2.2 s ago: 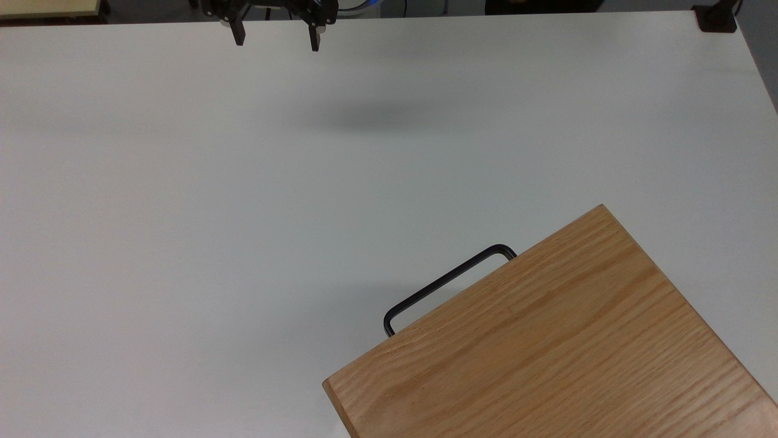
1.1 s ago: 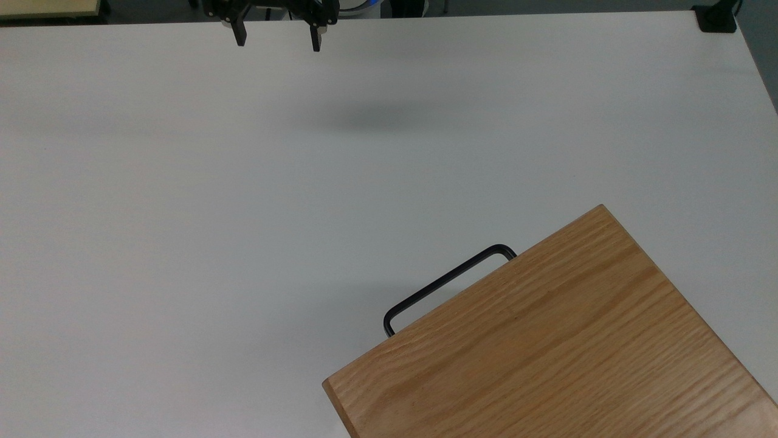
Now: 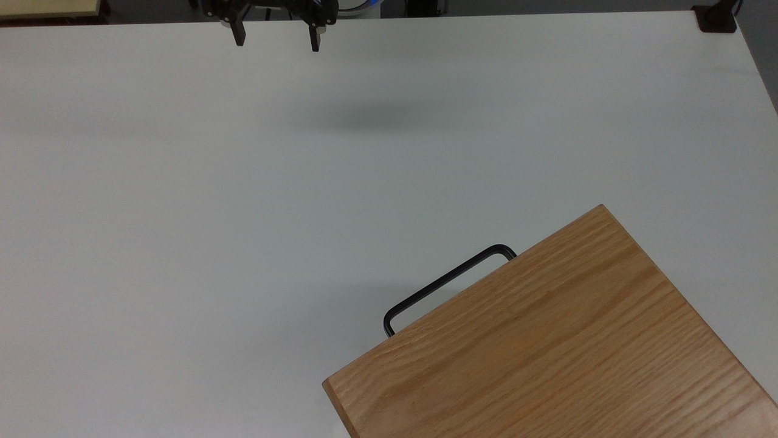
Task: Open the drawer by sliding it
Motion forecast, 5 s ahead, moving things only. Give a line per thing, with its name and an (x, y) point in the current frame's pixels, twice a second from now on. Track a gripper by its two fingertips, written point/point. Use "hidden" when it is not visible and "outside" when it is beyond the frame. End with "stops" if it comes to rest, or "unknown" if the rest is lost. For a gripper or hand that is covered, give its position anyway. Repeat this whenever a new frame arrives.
wooden drawer with black handle: (530, 370) (530, 370) (530, 370) (530, 370) (530, 370) (530, 370) (530, 370) (530, 370) (520, 358) (494, 328) (469, 298)
gripper: (246, 43)/(314, 48) (238, 47)/(307, 43) (254, 67)/(319, 71) (298, 139)/(328, 160) (372, 245)/(397, 268) (410, 256)/(439, 273) (437, 284)/(451, 292) (441, 291)/(448, 295) (432, 279)/(438, 283) (408, 246)/(415, 250) (385, 217)/(392, 221)

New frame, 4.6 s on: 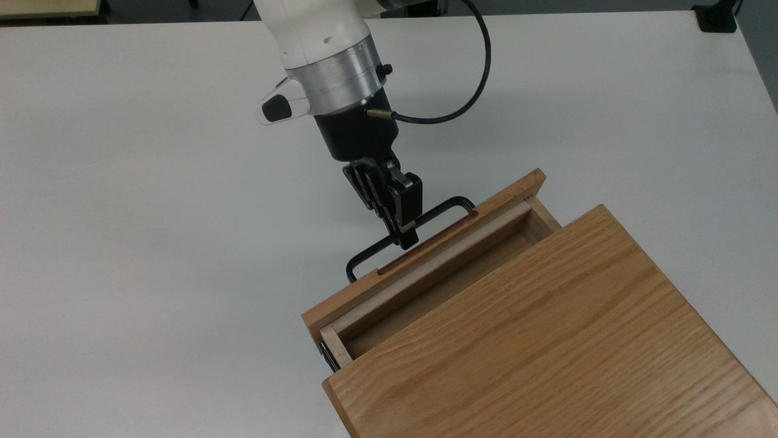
wooden drawer with black handle: (490, 322) (464, 293) (440, 266) (426, 253) (404, 234) (384, 216) (379, 210) stops
gripper: (404, 241)/(411, 245) (381, 211)/(388, 214) (353, 183)/(361, 186) (341, 173)/(350, 175) (315, 152)/(323, 154) (291, 131)/(299, 132) (290, 129)/(299, 130) (276, 100)/(299, 100) (250, 66)/(308, 60) (246, 67)/(304, 63) (231, 60)/(297, 63)

